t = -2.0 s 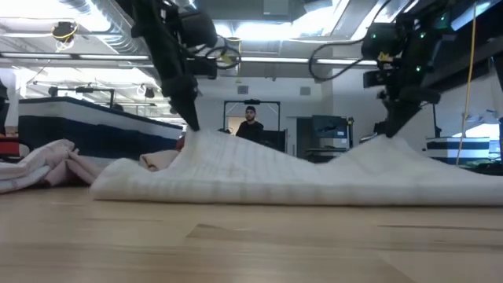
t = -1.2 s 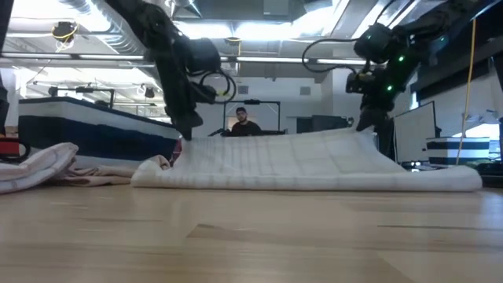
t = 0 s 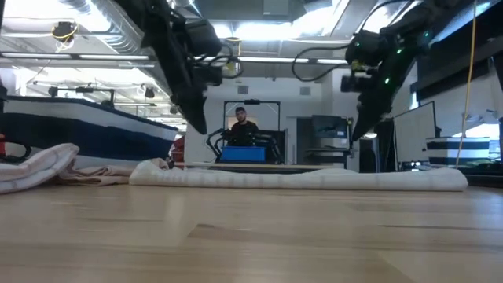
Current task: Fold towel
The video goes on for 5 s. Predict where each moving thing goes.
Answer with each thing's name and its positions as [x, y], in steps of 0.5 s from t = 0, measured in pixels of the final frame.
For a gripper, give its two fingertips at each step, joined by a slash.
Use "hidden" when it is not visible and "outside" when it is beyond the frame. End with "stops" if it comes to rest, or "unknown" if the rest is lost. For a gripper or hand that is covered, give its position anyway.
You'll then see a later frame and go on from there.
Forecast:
cream plaid towel: [292, 178] [292, 178] [292, 183] [292, 189] stops
robot's left gripper: [202, 132]/[204, 133] [177, 175]/[174, 176] [153, 192]/[149, 193] [135, 120]/[125, 107] [185, 150]/[182, 148] [168, 191]/[157, 193] [161, 191]/[150, 195] [160, 192]/[148, 196] [160, 193]/[155, 195] [158, 193]/[157, 193] [163, 180]/[155, 181]
robot's right gripper: [352, 141]/[354, 139] [390, 170]/[384, 173] [458, 194]/[448, 199] outside/[490, 163] [407, 152]/[396, 153] [430, 180]/[410, 176] [423, 173]/[403, 171] [433, 190]/[410, 188] [430, 202]/[419, 200] [429, 202]/[425, 202] [432, 203]/[421, 201]

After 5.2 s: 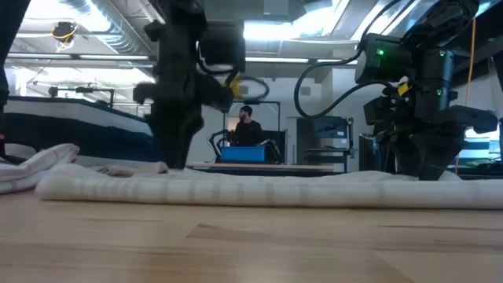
cream plaid towel: [291, 189] [291, 189] [292, 189] [292, 187] [292, 182] [292, 163] [292, 140] [288, 134] [300, 153] [316, 156] [313, 171]
robot's left gripper: [182, 168]/[174, 167] [167, 196]/[158, 199] [164, 198]/[159, 201] [164, 199]/[159, 201] [156, 191]/[156, 191] [172, 128]/[172, 128] [194, 113]/[194, 113] [195, 89]/[195, 89] [143, 138]/[143, 138] [125, 142]/[117, 140] [180, 111]/[171, 102]
robot's right gripper: [434, 202]/[417, 200] [434, 203]/[416, 200] [428, 168]/[407, 170] [437, 199]/[416, 195] [426, 195]/[424, 195] [397, 137]/[397, 137] [376, 104]/[376, 104] [377, 85]/[377, 85] [431, 129]/[430, 129] outside outside

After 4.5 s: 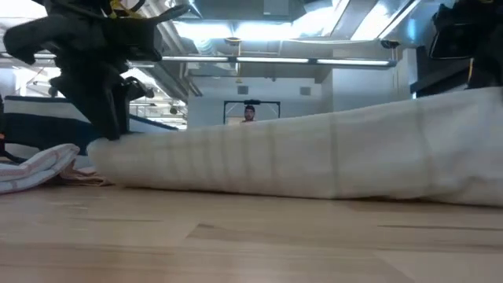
cream plaid towel: [316, 156] [313, 171] [311, 187] [309, 190] [307, 190] [307, 190] [309, 164] [306, 120] [296, 95] [285, 87] [278, 81]
robot's left gripper: [125, 142]/[117, 140] [180, 111]/[171, 102] [140, 199]/[130, 201] [205, 129]/[204, 127] [184, 178]/[176, 179] [181, 179]/[178, 180] [182, 130]/[182, 130] [212, 37]/[212, 37] outside outside outside
robot's right gripper: outside outside outside [416, 143]/[406, 144] [448, 174]/[433, 174] [488, 184]/[472, 184] [438, 126]/[437, 126] [379, 15]/[379, 15] [378, 4]/[378, 4] outside outside

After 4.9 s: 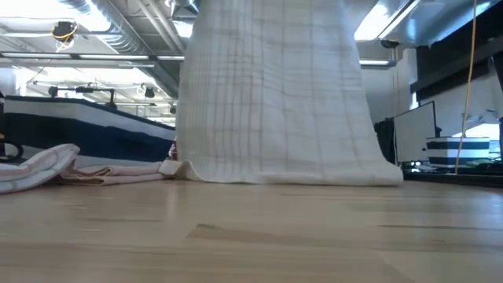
cream plaid towel: [277, 83] [282, 73] [284, 69] [290, 81] [290, 106] [282, 119] [274, 122] [266, 125] [273, 155] [277, 189] [275, 198]
robot's left gripper: outside outside outside outside outside [80, 3]/[80, 2] outside outside [132, 117]/[132, 117] [162, 137]/[162, 137] [196, 122]/[201, 124]
robot's right gripper: outside outside outside outside [423, 5]/[423, 5] outside outside outside [495, 68]/[495, 68] [466, 154]/[468, 153] [390, 117]/[395, 113]

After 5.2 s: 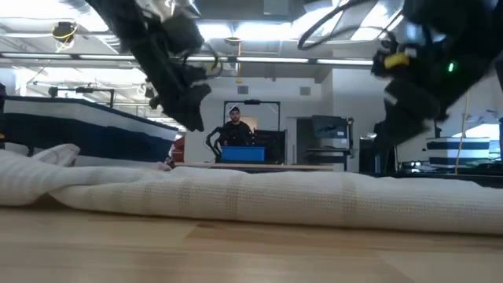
navy and white striped basket: [88, 134] [81, 133] [77, 132] stops
robot's left gripper: [196, 128]/[203, 129] [193, 164]/[198, 166] [211, 141]/[216, 143] [209, 170]/[211, 170] [222, 142]/[226, 142] [211, 153]/[216, 150] [209, 160]/[213, 158] [215, 164]/[219, 158] [225, 175]/[228, 172] [220, 133]/[220, 133] [199, 140]/[201, 142]
robot's right gripper: [372, 148]/[378, 146] [365, 173]/[373, 176] [364, 172]/[372, 174] [364, 186]/[372, 187] stops

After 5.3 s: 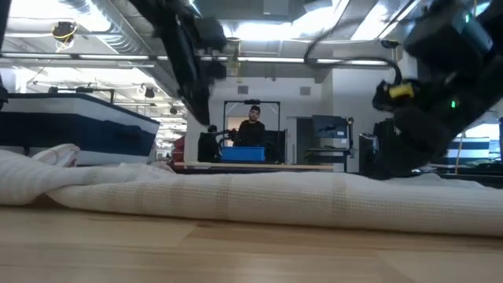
cream plaid towel: [270, 200] [270, 200] [270, 200] [270, 200] [270, 200] [270, 198] [270, 200] [270, 200] [271, 190] [272, 173] [272, 145]
robot's left gripper: [204, 126]/[207, 128] [162, 131]/[155, 126] [155, 159]/[147, 160] [138, 178]/[129, 179] [145, 174]/[136, 170] [157, 170]/[149, 166] [144, 175]/[136, 171] [146, 173]/[138, 171] [150, 172]/[149, 172] [143, 111]/[143, 111] outside
robot's right gripper: [366, 185]/[370, 185] [423, 147]/[412, 163] [470, 161]/[457, 167] [451, 160]/[441, 163] [491, 161]/[474, 162] outside/[497, 197] outside outside [475, 184]/[474, 184] [479, 95]/[479, 95] outside

